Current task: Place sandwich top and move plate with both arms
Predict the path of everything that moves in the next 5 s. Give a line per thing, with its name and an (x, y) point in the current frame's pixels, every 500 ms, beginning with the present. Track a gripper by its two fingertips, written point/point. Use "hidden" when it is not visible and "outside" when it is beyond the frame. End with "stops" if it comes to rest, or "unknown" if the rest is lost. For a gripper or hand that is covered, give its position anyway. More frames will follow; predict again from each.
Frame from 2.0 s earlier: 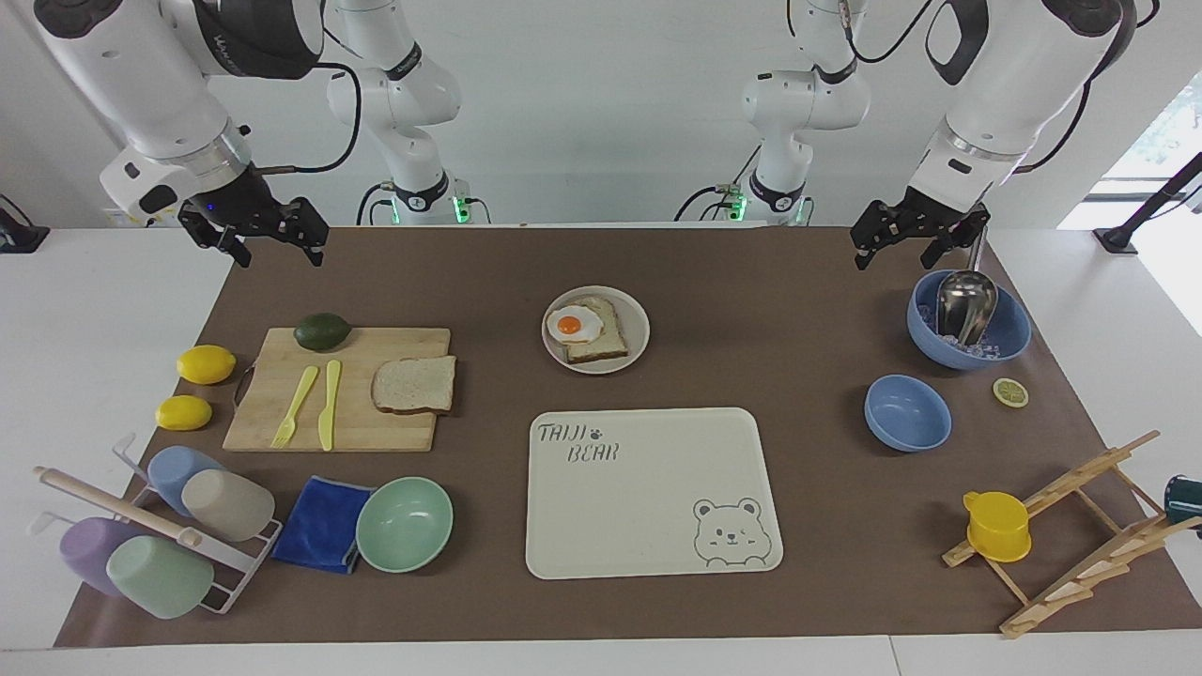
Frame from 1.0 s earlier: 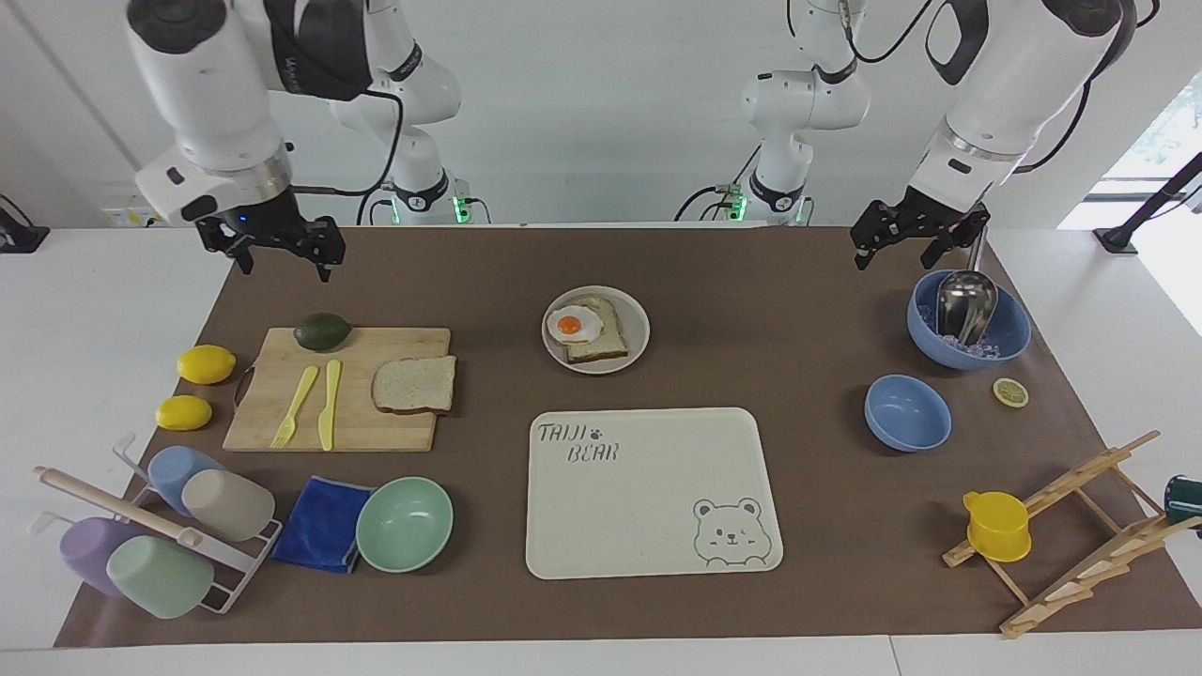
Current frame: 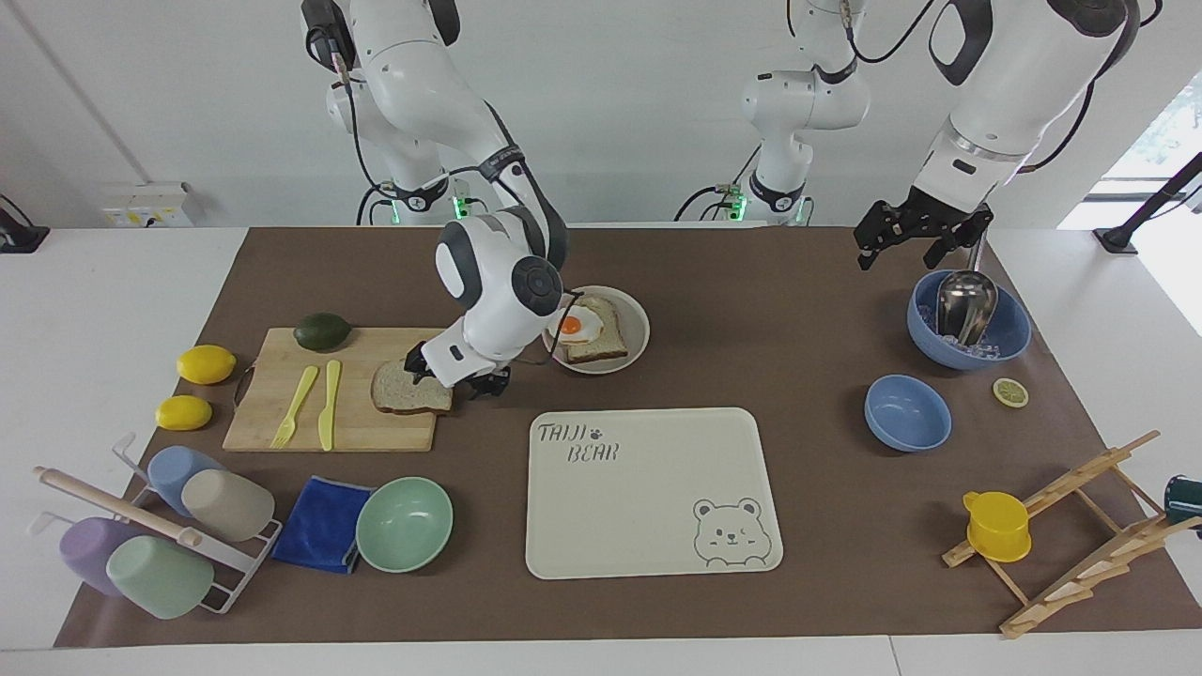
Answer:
plain bread slice: (411, 387) (411, 387) (414, 385) (420, 381) (498, 355) (560, 334) (575, 332) stops
robot's left gripper: (867, 265)/(928, 263) (867, 265)/(928, 263) (868, 265)/(928, 263) (868, 265)/(928, 263) (869, 265)/(930, 263) (875, 265)/(935, 263) (879, 266)/(938, 262) (877, 265)/(937, 262) (876, 265)/(936, 262) (828, 285)/(885, 279) (717, 314)/(769, 312)
robot's right gripper: (418, 380)/(469, 394) (421, 376)/(470, 388) (422, 371)/(461, 380) (440, 371)/(446, 372) (521, 332)/(525, 333) (586, 317)/(590, 318) (602, 319)/(606, 320) (606, 316)/(612, 318) (591, 311)/(627, 320) (436, 294)/(497, 303) (278, 240)/(343, 243)

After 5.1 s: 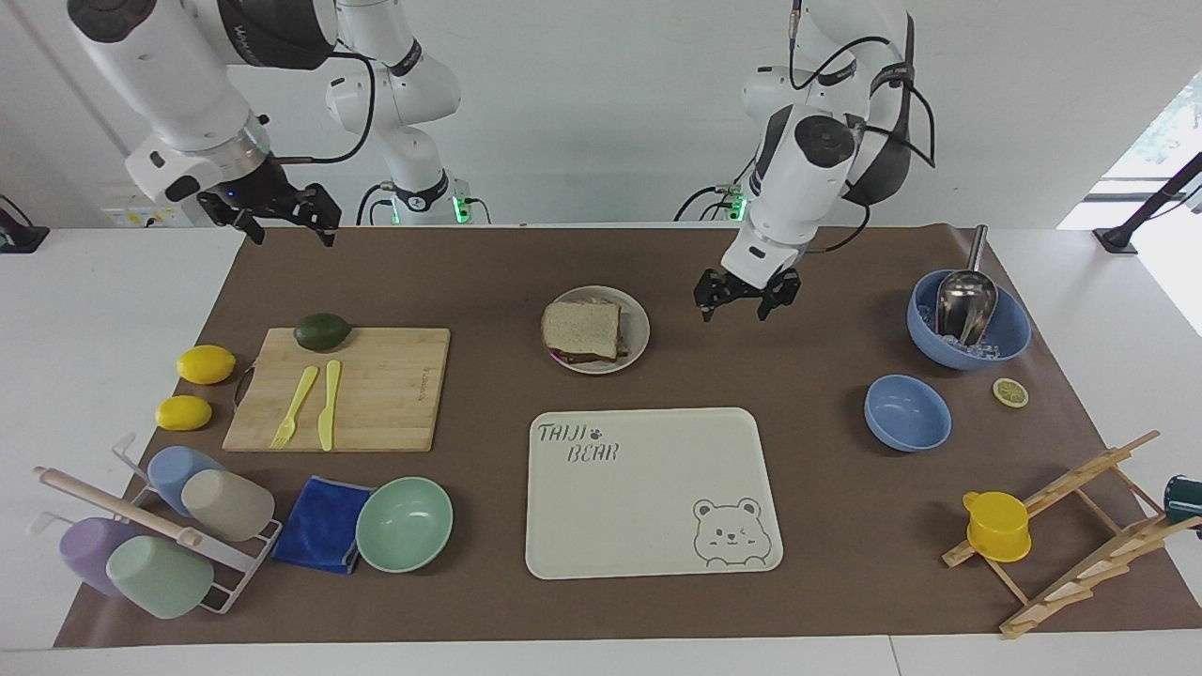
plain bread slice: (582, 327) (582, 327) (582, 327) (582, 327) (582, 327) (585, 334) (613, 356) (645, 427) (652, 483) (647, 494) (646, 494)
round white plate: (595, 329) (595, 329) (595, 329) (595, 329) (597, 330) (603, 335) (632, 353) (661, 419) (667, 476) (662, 488) (661, 488)
bread slice with egg topping: (594, 329) (594, 329) (594, 329) (594, 329) (595, 330) (600, 336) (628, 355) (657, 422) (663, 478) (657, 490) (655, 490)
robot's left gripper: (707, 318)/(757, 316) (651, 336)/(696, 337) (629, 336)/(665, 338) (630, 333)/(657, 335) (639, 333)/(644, 333) (647, 333)/(650, 333) (689, 343)/(691, 343) (719, 400)/(722, 400) (725, 465)/(727, 465) (717, 475)/(720, 475) (732, 478)/(773, 475)
robot's right gripper: (264, 239)/(330, 241) (255, 255)/(319, 257) (243, 262)/(306, 265) (255, 243)/(317, 244) (243, 250)/(305, 253) stops

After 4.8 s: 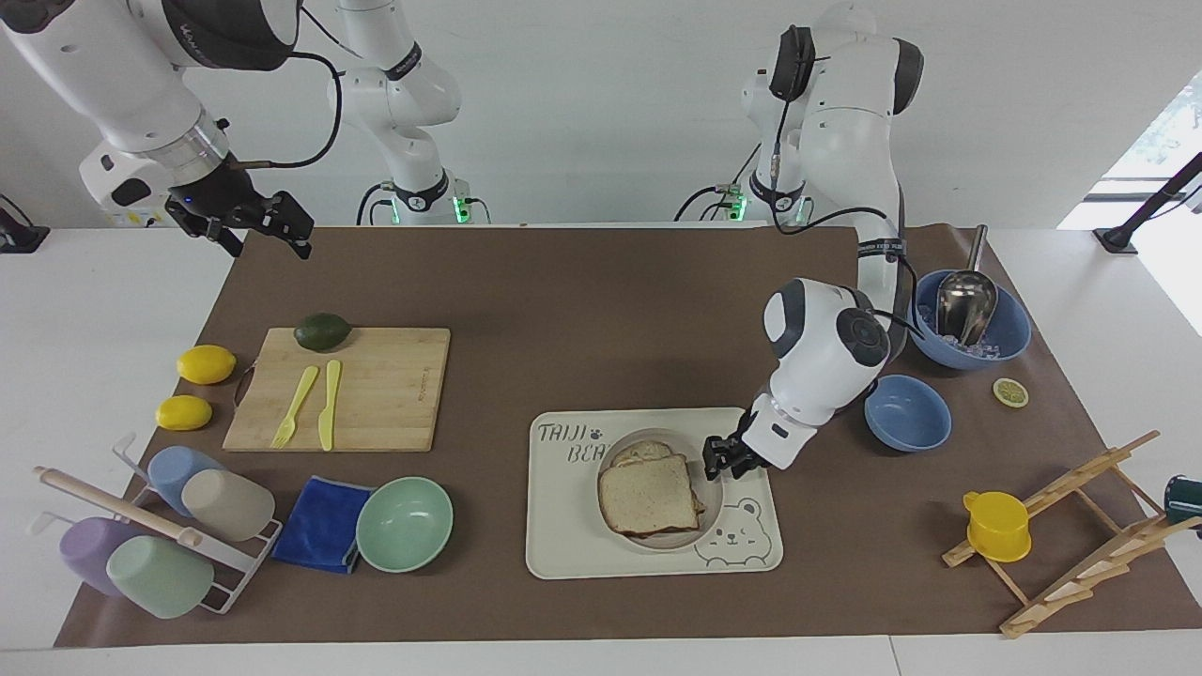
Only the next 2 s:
robot's left gripper: (711, 476)/(733, 474) (811, 445)/(866, 439) (863, 324)/(924, 318) (877, 249)/(937, 243) (865, 260)/(926, 257)

